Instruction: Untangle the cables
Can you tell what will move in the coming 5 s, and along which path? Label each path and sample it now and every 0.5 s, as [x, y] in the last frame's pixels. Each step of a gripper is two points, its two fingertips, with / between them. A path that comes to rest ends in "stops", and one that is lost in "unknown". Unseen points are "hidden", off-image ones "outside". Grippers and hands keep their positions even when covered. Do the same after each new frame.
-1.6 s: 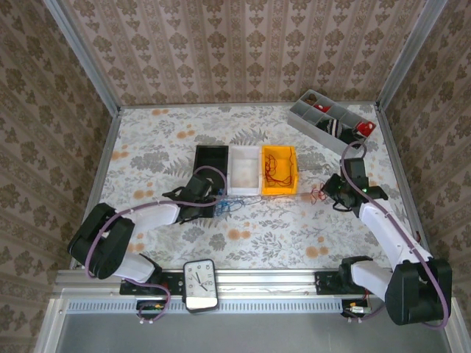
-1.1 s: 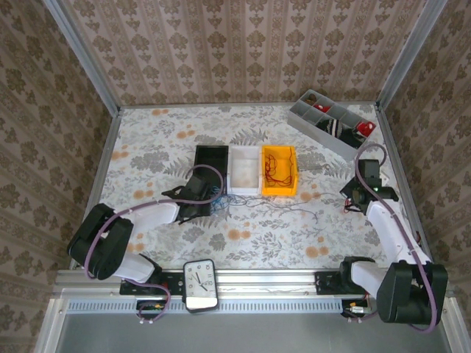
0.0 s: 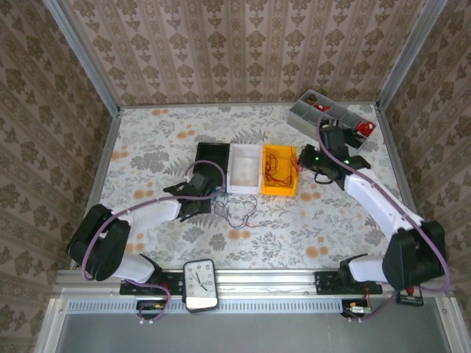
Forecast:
red cable: [296, 163] hidden hidden [274, 168] stops
purple cable: [238, 213] [238, 213] [237, 214] [237, 211] [247, 196] [255, 162] [258, 126] [260, 105] [259, 92] [238, 120] [246, 120]
purple cable: [222, 200] [222, 200] [222, 200] [222, 200] [220, 198] [219, 195] [218, 190] [219, 191] [222, 199] stops
robot's right gripper: [303, 156]/[304, 156] [266, 163]/[277, 163] [243, 212]/[252, 208] [247, 211]/[247, 211] [287, 174]/[287, 174] [296, 142]/[297, 142] [288, 80]/[289, 80] [296, 38]/[297, 38] [276, 43]/[277, 43] [260, 84]/[260, 84] [264, 84]/[264, 84]

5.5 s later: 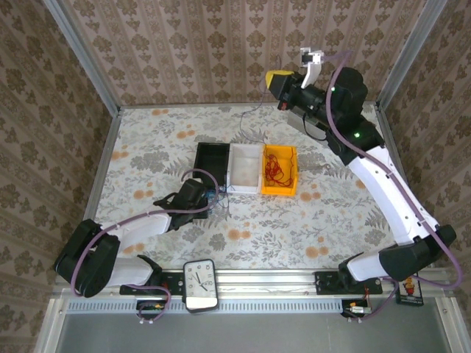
purple cable: [257, 111] [256, 110] [256, 109] [245, 141] [244, 157] [247, 159] [244, 167] [245, 168] [245, 169] hidden [245, 168]
blue cable: [213, 196] [213, 196] [213, 196] [213, 196] [213, 196] [213, 196] [213, 196] [213, 196] [217, 199] [221, 204] [220, 206]
blue cable: [212, 194] [212, 194] [212, 194] [212, 194] [212, 194] [212, 194] [212, 194] [212, 194] [217, 198] [221, 204] [220, 206]
robot's left gripper: [200, 206]/[201, 206] [201, 206]/[201, 206] [201, 206]/[201, 206] [201, 206]/[201, 206] [201, 205]/[202, 205] [201, 205]/[202, 205] [201, 205]/[202, 205] [201, 205]/[202, 205] [203, 204]/[203, 204] [218, 208]/[218, 208] [212, 210]/[212, 210]
robot's right gripper: [269, 74]/[269, 74] [270, 81]/[270, 81] [273, 72]/[274, 72] [257, 107]/[257, 107] [255, 126]/[256, 126] [274, 128]/[274, 127] [249, 145]/[249, 145] [246, 156]/[249, 155] [245, 151]/[257, 147] [231, 199]/[239, 195] [232, 210]/[239, 207]

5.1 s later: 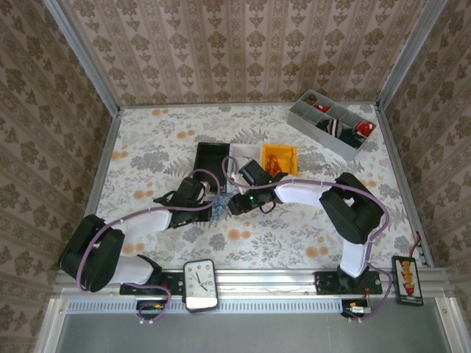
purple cable: [224, 204] [222, 205] [222, 205] [235, 197] [255, 187] [291, 182] [320, 182] [316, 175] stops
blue cable: [220, 207] [217, 208] [218, 208] [225, 204] [232, 199] [259, 200] [300, 207] [307, 204] [310, 202] [313, 208] [304, 201]
blue cable: [219, 207] [217, 208] [218, 208] [225, 204] [232, 199] [259, 200] [299, 206] [307, 203] [310, 202] [313, 208] [304, 201]
robot's left gripper: [209, 211]/[209, 211] [206, 213]/[207, 213] [207, 212]/[207, 212] [217, 201]/[218, 201] [210, 206]/[213, 206] [209, 206]/[213, 206] [217, 207]/[230, 209] [283, 191]/[294, 203] [298, 197]/[307, 213] [307, 200]/[313, 217] [305, 207]/[305, 207]
robot's right gripper: [231, 209]/[238, 206] [227, 201]/[235, 198] [231, 199]/[232, 198] [257, 181]/[258, 181] [309, 157]/[309, 157] [354, 139]/[355, 140] [348, 138]/[349, 138] [331, 142]/[332, 142] [332, 145]/[332, 145] [335, 145]/[335, 145] [337, 147]/[337, 148]

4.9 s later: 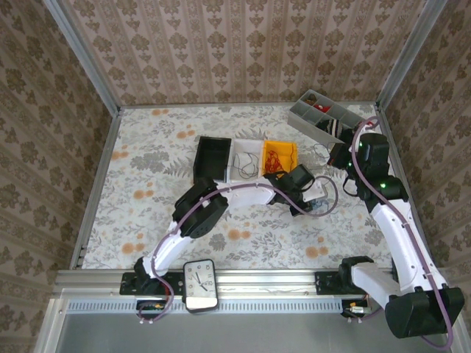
purple cable: [319, 173] [312, 180] [302, 167] [323, 154] [324, 138] [290, 114] [252, 121] [244, 122] [246, 134] [248, 145] [247, 155]
blue cable: [317, 204] [266, 195] [214, 203] hidden hidden hidden hidden hidden hidden [191, 215] [191, 215]
blue cable: [317, 204] [266, 195] [214, 203] hidden hidden hidden hidden hidden hidden hidden hidden
robot's left gripper: [307, 205]/[308, 209] [264, 196]/[264, 196] [196, 211]/[196, 211] [161, 221]/[162, 221] [183, 197]/[184, 197] [186, 201]/[186, 200] stops
robot's right gripper: [336, 147]/[336, 147] [347, 145]/[347, 145] [373, 139]/[373, 139] [391, 136]/[392, 137] [371, 120]/[371, 120] [312, 64]/[312, 64] [268, 70]/[269, 70] [262, 85]/[262, 85] [263, 120]/[264, 120] [281, 132]/[282, 132] [265, 142]/[265, 142]

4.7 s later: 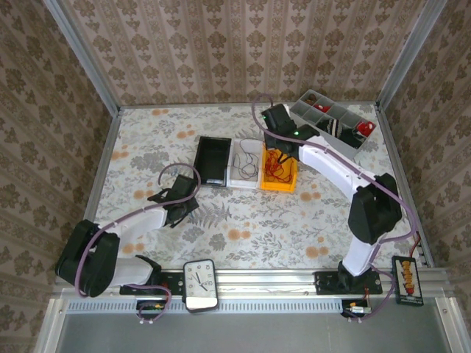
purple cable: [249, 151] [245, 160] stops
blue cable: [191, 215] [191, 215] [192, 214] [194, 213] [195, 212] [194, 211] [212, 215] [219, 217] [226, 219] stops
blue cable: hidden hidden hidden hidden hidden hidden [213, 213] [220, 213] [226, 213] stops
robot's left gripper: [185, 203]/[185, 203] [185, 203]/[185, 203] [185, 202]/[186, 202] [187, 202]/[187, 201] [187, 200]/[188, 200] [189, 197]/[190, 197] [214, 202]/[214, 202] [195, 198]/[217, 197] [175, 205]/[194, 199] [201, 208]/[221, 208] [201, 209]/[211, 208]
robot's right gripper: [278, 135]/[278, 135] [255, 148]/[255, 147] [246, 162]/[246, 162] [249, 172]/[250, 172] [244, 158]/[245, 158] [243, 159]/[250, 158] [247, 154]/[258, 152] [244, 184]/[254, 181] [230, 198]/[240, 194] [230, 198]/[239, 194] [237, 201]/[246, 197]

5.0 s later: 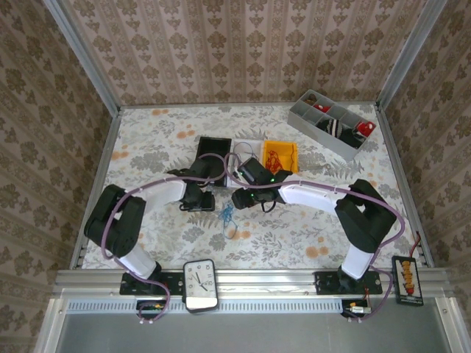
blue cable: [229, 221] [227, 218] [233, 213] [242, 206] [241, 214] [239, 216] [239, 216] [238, 181] [185, 140] [210, 151] [205, 151]
blue cable: [227, 213] [223, 213] [235, 211] [252, 208] [268, 203] [270, 201] [271, 202] [270, 196] [279, 204] stops
robot's left gripper: [201, 209]/[211, 209] [207, 208]/[207, 208] [200, 206]/[201, 206] [158, 186]/[158, 186] [124, 145]/[124, 144] [223, 176]/[238, 179] [250, 198]/[259, 202] [219, 159]/[220, 159] [158, 127]/[159, 127] [187, 121]/[187, 121] [199, 120]/[200, 120]
robot's right gripper: [237, 201]/[246, 196] [231, 205]/[240, 200] [231, 213]/[231, 212] [269, 206]/[269, 206] [286, 202]/[286, 203] [286, 203]/[286, 203] [288, 202]/[288, 202] [283, 190]/[283, 190] [291, 202]/[291, 202] stops

